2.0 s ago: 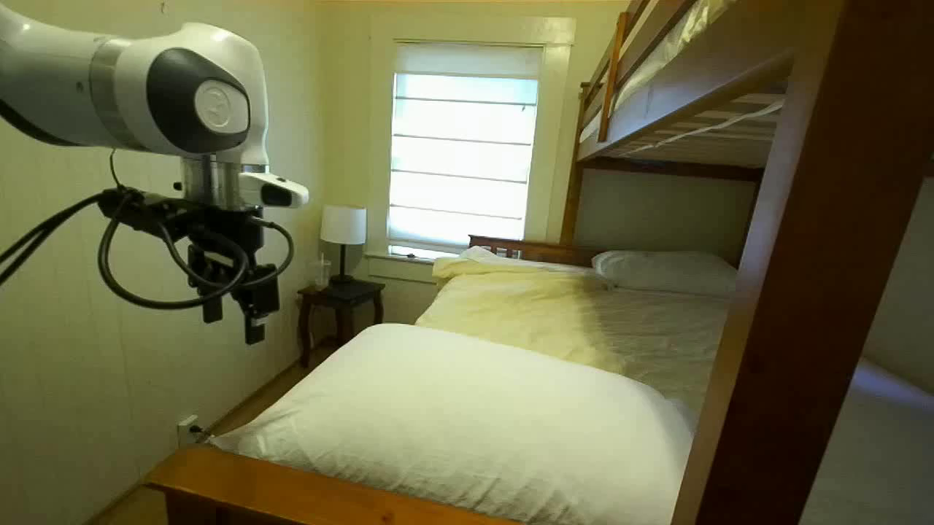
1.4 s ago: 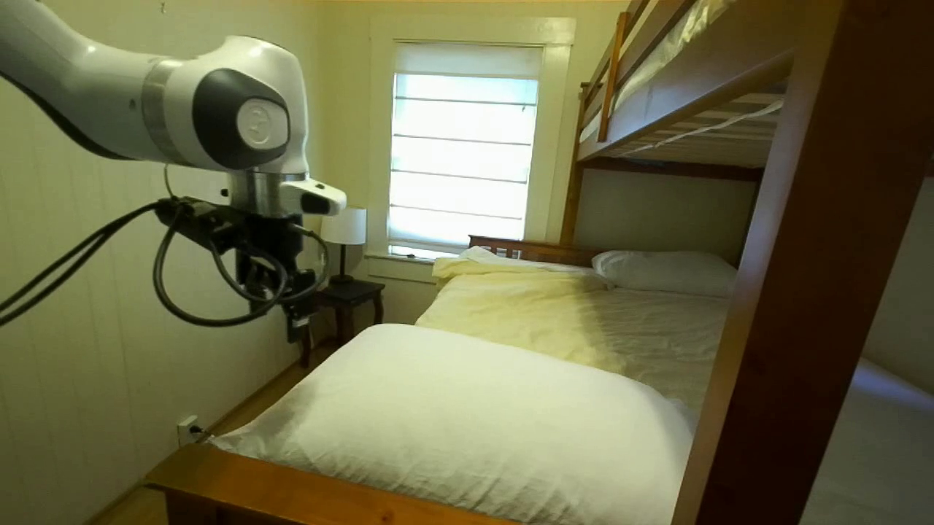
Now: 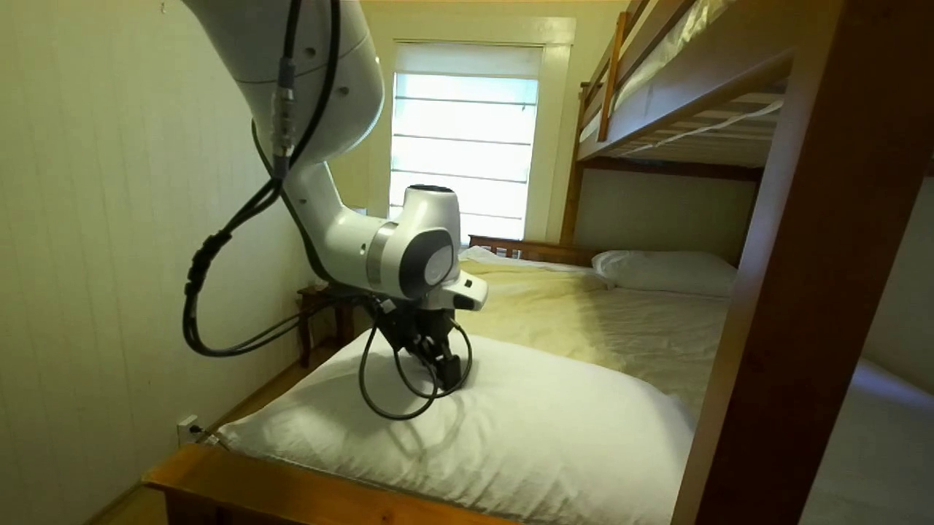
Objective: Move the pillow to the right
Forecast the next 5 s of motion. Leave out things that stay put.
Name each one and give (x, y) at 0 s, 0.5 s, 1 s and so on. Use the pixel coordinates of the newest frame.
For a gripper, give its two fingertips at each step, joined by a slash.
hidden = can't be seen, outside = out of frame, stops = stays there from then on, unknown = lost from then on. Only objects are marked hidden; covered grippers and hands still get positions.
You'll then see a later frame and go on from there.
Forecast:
gripper: (437, 388)/(428, 378) (428, 375)/(428, 375) (453, 319)/(453, 319) (440, 325)/(435, 318) (445, 341)/(433, 322) (456, 368)/(443, 346) (451, 375)/(445, 366) (448, 371)/(448, 370) (454, 325)/(454, 325) (464, 273)/(463, 273) (421, 297)/(417, 295)

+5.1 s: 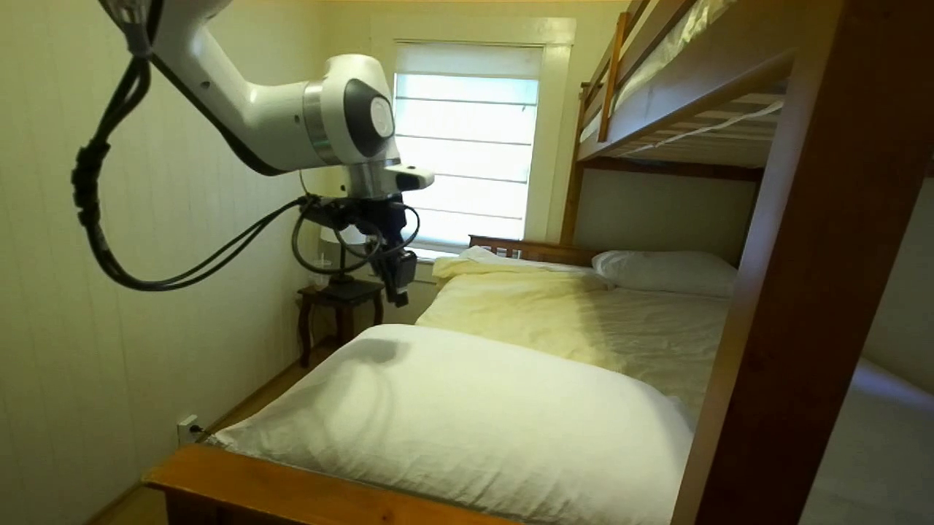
gripper: (403, 304)/(395, 300) (375, 317)/(350, 318) (380, 313)/(351, 315) (407, 300)/(374, 305) (388, 315)/(356, 325) (388, 320)/(355, 331) (368, 344)/(334, 357) (365, 354)/(332, 369) (368, 367)/(335, 388) (372, 370)/(353, 387) (371, 368)/(365, 374)

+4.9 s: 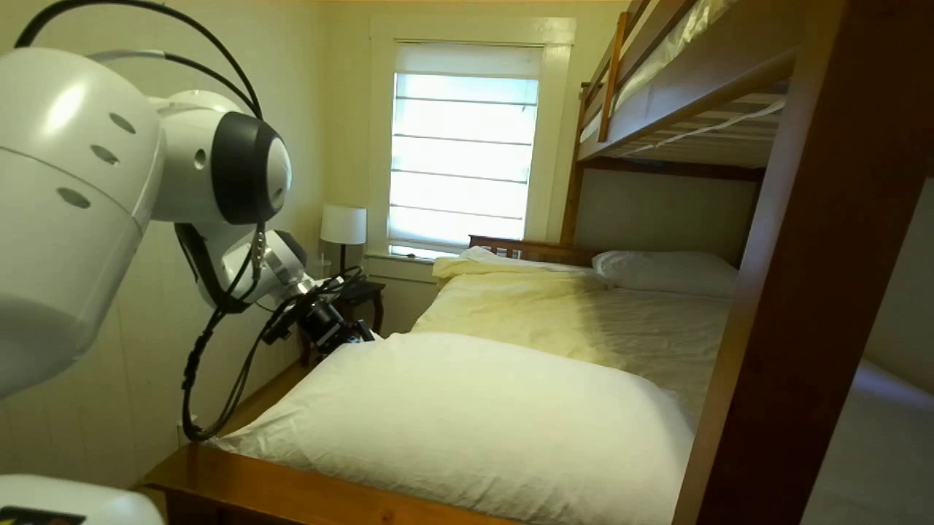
white pillow: (480, 424) (484, 412) (498, 398) (512, 384) (527, 369) (545, 354) (563, 339) (574, 336) (580, 342) (586, 348) (589, 352)
gripper: (370, 370)/(364, 377) (381, 319)/(377, 324) (392, 261)/(389, 267) (411, 268)/(408, 274) (495, 216)/(492, 223) (539, 167)/(536, 174) (539, 182)/(536, 188) (593, 169)/(591, 174) (605, 176)/(603, 180) (587, 225)/(587, 226) (596, 230)/(595, 231)

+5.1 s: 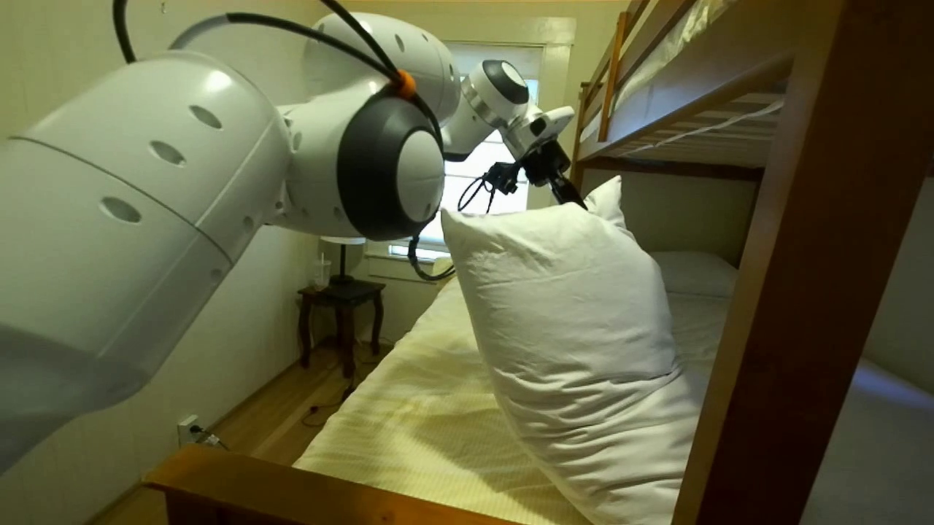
white pillow: (590, 353) (572, 370) (564, 382) (571, 386) (586, 396) (581, 397) (571, 405) stops
gripper: (592, 233)/(592, 234) (559, 272)/(560, 270) (540, 290)/(542, 288) (548, 301)/(549, 298) (556, 319)/(556, 315) (549, 304)/(554, 289) (547, 250)/(557, 225) (518, 243)/(527, 221) (500, 237)/(508, 217) (449, 257)/(459, 238) (388, 292)/(398, 283)

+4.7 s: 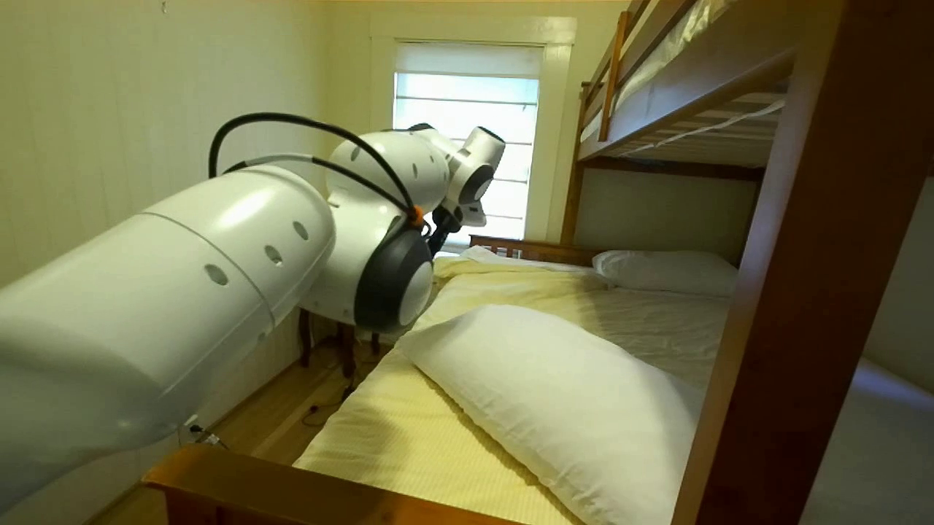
white pillow: (571, 405) (571, 405) (572, 405) (573, 405) (577, 404) (593, 401) (618, 394) (642, 385) (642, 385) (609, 404) (604, 405)
gripper: (421, 271)/(431, 255) (380, 300)/(389, 295) (393, 325)/(396, 323) (395, 348)/(395, 347) (414, 380)/(414, 380) (454, 370)/(454, 370) (505, 355)/(505, 355) (564, 337)/(565, 337) (581, 329)/(581, 328) (499, 315)/(501, 310) (439, 295)/(443, 286)

